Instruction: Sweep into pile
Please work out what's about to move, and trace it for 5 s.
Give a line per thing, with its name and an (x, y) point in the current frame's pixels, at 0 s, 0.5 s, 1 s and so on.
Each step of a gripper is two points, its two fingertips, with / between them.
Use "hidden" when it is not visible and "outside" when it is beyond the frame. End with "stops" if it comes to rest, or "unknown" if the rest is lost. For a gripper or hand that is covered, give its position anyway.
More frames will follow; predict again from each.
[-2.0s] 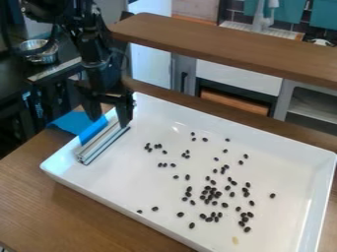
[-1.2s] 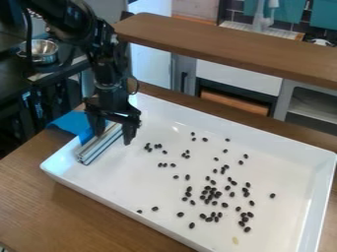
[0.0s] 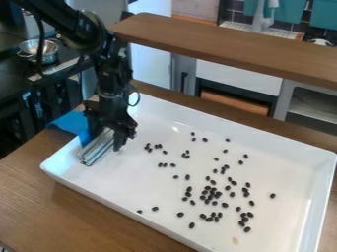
aluminium bar: (104, 143) (113, 148) (132, 155) (151, 162) (166, 169) (186, 171) (209, 178) (235, 190) (261, 201) (255, 197) (229, 168)
dark coffee beans: (212, 187) (212, 187) (212, 187) (214, 188) (216, 188) (221, 187) (231, 189) (247, 196) (264, 203) (268, 205) (270, 206)
black robot gripper: (95, 139)/(116, 151) (105, 142)/(118, 150) (125, 149)/(140, 157) (145, 155)/(159, 164) (160, 163)/(174, 173) (179, 165)/(194, 175) (201, 172)/(217, 181) (227, 183)/(245, 192) (252, 195)/(272, 204) (245, 190)/(264, 197) (219, 162)/(237, 167)

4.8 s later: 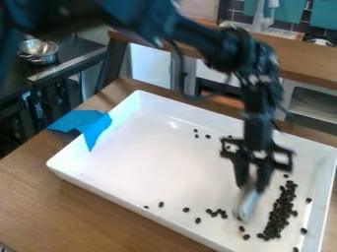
aluminium bar: (252, 194) (203, 144) (181, 157) (160, 169) (159, 177) (163, 184) (168, 189) (191, 193) (218, 201) (248, 212) (267, 219)
dark coffee beans: (270, 206) (270, 206) (270, 206) (270, 206) (270, 206) (270, 206) (271, 206) (272, 203) (275, 202) (278, 203) (281, 205)
black robot gripper: (241, 187)/(260, 193) (192, 139)/(209, 143) (171, 151)/(186, 157) (150, 163)/(164, 171) (150, 170)/(163, 180) (155, 176)/(169, 186) (160, 181)/(175, 191) (183, 186)/(199, 196) (208, 195)/(226, 205) (237, 206)/(256, 216) (257, 212)/(277, 221)

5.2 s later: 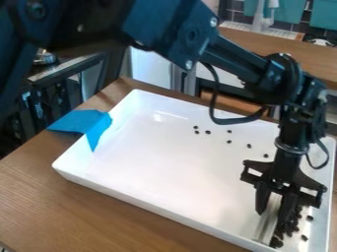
aluminium bar: (270, 220) (228, 186) (183, 143) (156, 136) (151, 139) (167, 143) (184, 149) (191, 150) (195, 148) (211, 156) (228, 162)
black robot gripper: (260, 214)/(281, 223) (218, 179)/(237, 183) (173, 138)/(191, 142) (147, 131)/(162, 136) (144, 133)/(158, 138) (160, 137)/(175, 142) (177, 143)/(192, 147) (185, 144)/(200, 148) (189, 143)/(204, 147) (205, 150)/(221, 154) (221, 155)/(237, 160)

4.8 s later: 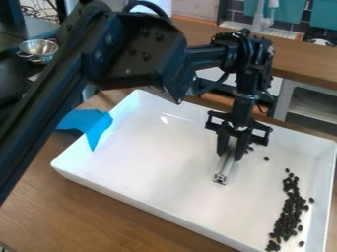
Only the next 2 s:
aluminium bar: (227, 163) (233, 163) (253, 172) (259, 172) (230, 149)
black robot gripper: (220, 156)/(237, 161) (225, 155)/(242, 161) (245, 164)/(263, 170) (251, 164)/(270, 169) (221, 140)/(239, 143)

